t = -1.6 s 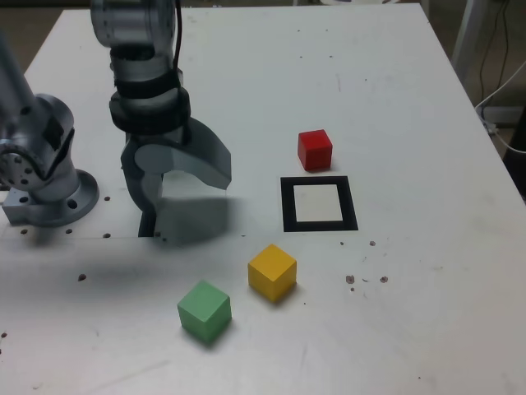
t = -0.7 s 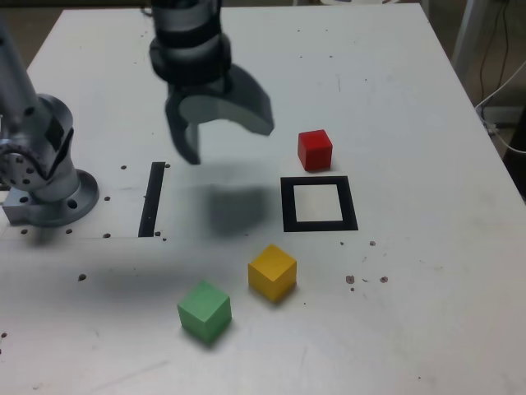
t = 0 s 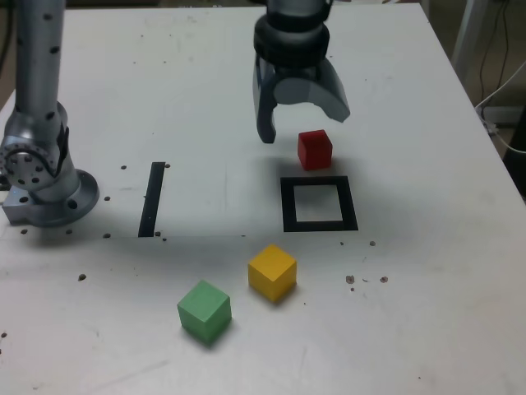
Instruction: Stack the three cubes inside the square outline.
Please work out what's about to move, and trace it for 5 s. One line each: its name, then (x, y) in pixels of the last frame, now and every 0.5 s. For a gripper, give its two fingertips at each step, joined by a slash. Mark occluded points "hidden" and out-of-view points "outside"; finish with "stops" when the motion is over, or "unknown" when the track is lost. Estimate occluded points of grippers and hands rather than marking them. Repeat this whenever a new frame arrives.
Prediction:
red cube: (315, 151) (315, 151) (315, 151) (313, 151) (313, 149) (306, 148) (309, 169) (311, 184) (313, 192) stops
gripper: (337, 132)/(272, 131) (340, 146)/(285, 143) (338, 158)/(293, 155) (326, 153)/(296, 151) (307, 153)/(300, 153) (298, 154)/(291, 154) (304, 171)/(297, 170) (303, 188)/(296, 188) (327, 198)/(297, 196) (365, 197)/(297, 193) (345, 167)/(270, 170)

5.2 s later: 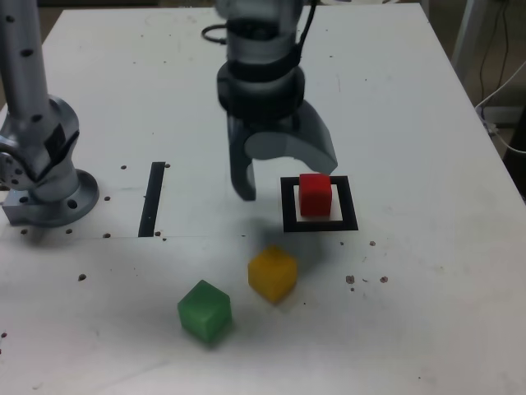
yellow cube: (272, 272) (272, 272) (270, 277) (266, 276) (265, 276) (265, 276) (265, 276) (260, 274) (267, 257) (283, 203) (307, 161)
gripper: (330, 180)/(253, 185) (329, 224)/(249, 231) (329, 245)/(251, 253) (314, 235)/(234, 238) (302, 266)/(225, 242) (299, 299)/(234, 269) (295, 300)/(246, 279) (275, 294)/(244, 281) (285, 298)/(261, 289) (294, 207)/(270, 199) (328, 171)/(304, 167)

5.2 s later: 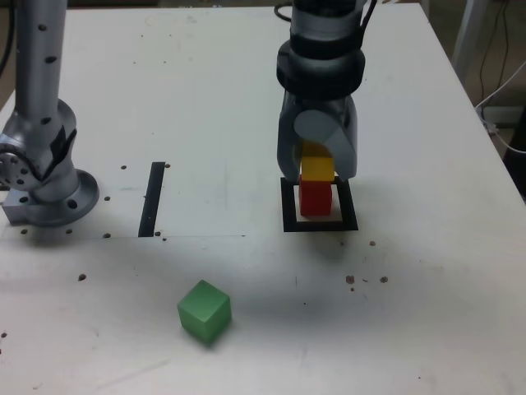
yellow cube: (317, 160) (308, 165) (315, 165) (315, 173) stops
gripper: (330, 174)/(306, 171) (318, 180)/(296, 178) (326, 179)/(304, 178) (326, 188)/(303, 186) (357, 188)/(305, 184) (372, 183)/(298, 177) (323, 196)/(244, 186) (257, 279)/(176, 243) (226, 307)/(162, 255) (225, 338)/(174, 297) (198, 316)/(176, 298)

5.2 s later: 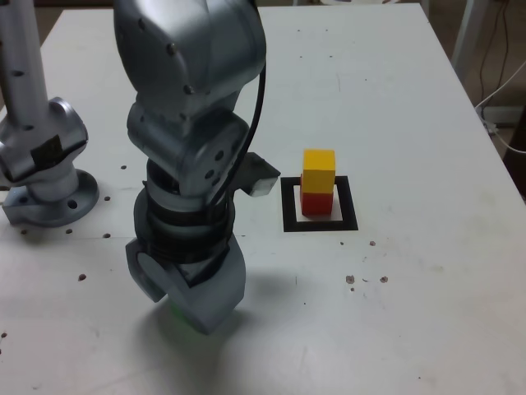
green cube: (196, 303) (189, 282) (218, 215) (280, 138) (304, 127) (313, 140) (317, 144) (316, 145) (308, 139) (311, 141) (311, 145)
gripper: (185, 298)/(179, 292) (180, 282)/(178, 281) (199, 211)/(198, 210) (276, 124)/(274, 123) (298, 128)/(297, 128) (304, 143)/(302, 143) (315, 151)/(313, 151) (307, 147)/(305, 146) (300, 140)/(297, 140) (308, 145)/(300, 143) (326, 156)/(299, 150)

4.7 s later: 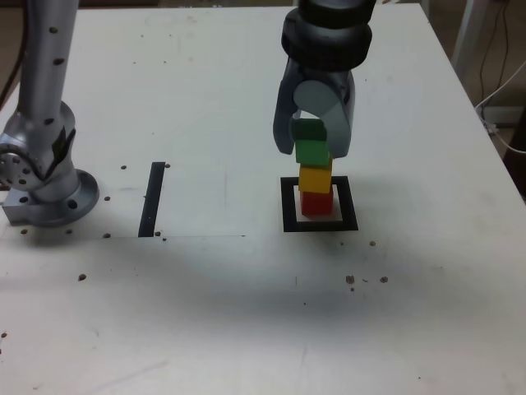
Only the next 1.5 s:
gripper: (316, 149)/(301, 146) (358, 163)/(296, 149) (368, 163)/(291, 146) (267, 155)/(188, 135)

